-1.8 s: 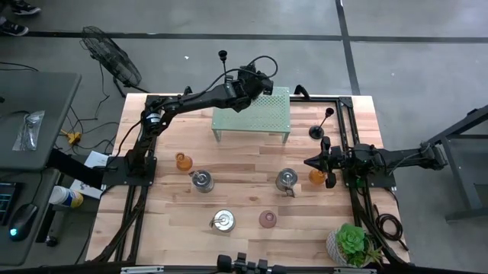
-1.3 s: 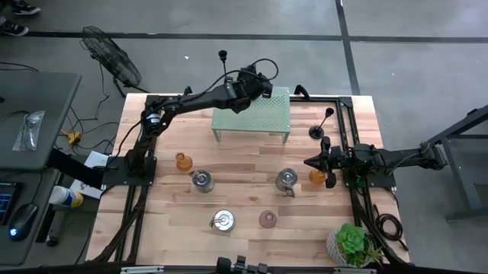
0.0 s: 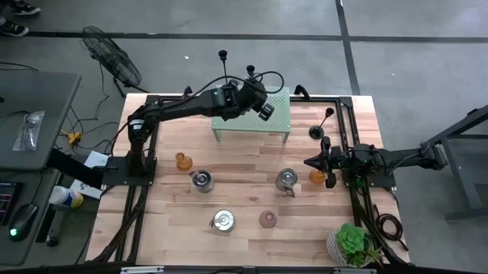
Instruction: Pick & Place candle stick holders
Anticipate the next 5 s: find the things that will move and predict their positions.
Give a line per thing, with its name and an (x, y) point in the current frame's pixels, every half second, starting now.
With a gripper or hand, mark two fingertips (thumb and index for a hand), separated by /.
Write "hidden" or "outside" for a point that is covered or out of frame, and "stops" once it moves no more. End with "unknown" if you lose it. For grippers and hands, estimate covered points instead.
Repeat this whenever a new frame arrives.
robot's left gripper: (257, 92)/(262, 95) (258, 101)/(261, 107) (248, 111)/(251, 116) (219, 111)/(222, 115) (204, 121)/(205, 125) (202, 124)/(204, 128) (204, 128)/(205, 133) stops
robot's right gripper: (304, 162)/(304, 162) (304, 162)/(304, 162) (304, 163)/(304, 163) (304, 163)/(304, 163) (307, 159)/(307, 159) (306, 151)/(306, 151) (306, 142)/(306, 142) (306, 143)/(306, 143) (305, 144)/(305, 144) (305, 142)/(305, 142) (304, 147)/(306, 144)

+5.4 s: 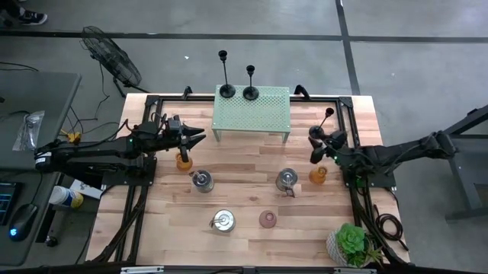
black candlestick holder: (320, 126) (320, 126) (320, 126) (320, 126) (320, 121) (321, 116) (321, 111) (309, 96) (289, 87) (278, 83) (277, 81)
robot's right gripper: (309, 137)/(315, 133) (318, 126)/(326, 124) (320, 121)/(328, 120) (319, 118)/(327, 118) (321, 117)/(323, 117) (319, 115)/(319, 115) (321, 103)/(321, 103) (309, 87)/(309, 86) (285, 80)/(285, 80) (276, 75)/(276, 75) (277, 75)/(277, 75)

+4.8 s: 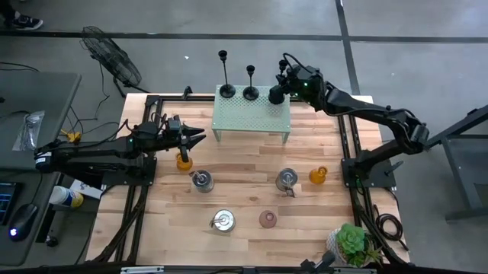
robot's right gripper: (276, 76)/(277, 76) (275, 76)/(275, 76) (273, 77)/(273, 77) (275, 74)/(275, 74) (275, 73)/(275, 73) (273, 74)/(273, 74) (273, 75)/(273, 75) (273, 78)/(275, 77) (270, 83)/(278, 78) (282, 92)/(291, 87) (291, 116)/(300, 111)

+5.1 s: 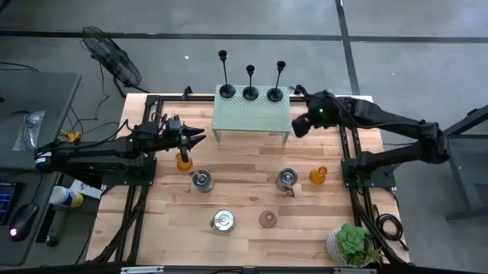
steel hand coffee grinder: (287, 181) (287, 181) (287, 181) (287, 181) (287, 181) (287, 181) (286, 181) (284, 175) (281, 167) (280, 157) (281, 141)
robot's right gripper: (292, 124)/(300, 119) (292, 155)/(304, 145) (293, 173)/(304, 160) (284, 184)/(298, 173) (280, 182)/(295, 173) (278, 184)/(294, 175) (278, 184)/(293, 177) (278, 185)/(294, 180) (277, 177)/(293, 172) (269, 166)/(281, 156) (273, 146)/(285, 135)

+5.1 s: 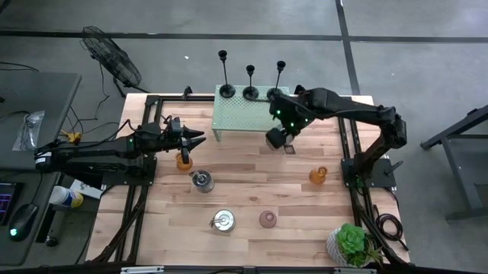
steel hand coffee grinder: (281, 138) (284, 121) (283, 113) (279, 112) stops
human hand: outside outside outside (252, 272)/(263, 265) (252, 272)/(264, 266) (272, 272)/(282, 267) (300, 272)/(307, 269) outside outside outside outside
robot's right gripper: (273, 141)/(286, 131) (278, 118)/(294, 115) (277, 110)/(293, 110) (271, 108)/(287, 110) (270, 108)/(287, 109) (270, 105)/(286, 105) (268, 104)/(285, 103) (267, 104)/(285, 103) (271, 101)/(290, 100) (286, 112)/(301, 107) (292, 120)/(292, 120)

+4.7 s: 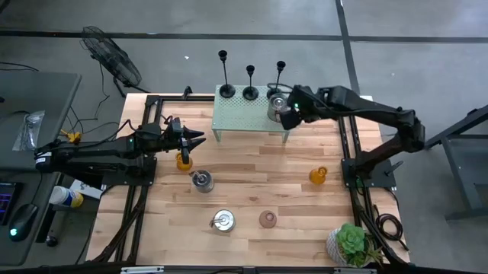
robot's right gripper: (291, 118)/(299, 115) (292, 120)/(292, 120) (285, 117)/(285, 117) (283, 113)/(283, 113) (283, 122)/(283, 122) (269, 127)/(269, 127) (272, 117)/(272, 117) (270, 119)/(270, 119) (268, 116)/(268, 116) (271, 111)/(271, 111) (268, 120)/(268, 120)

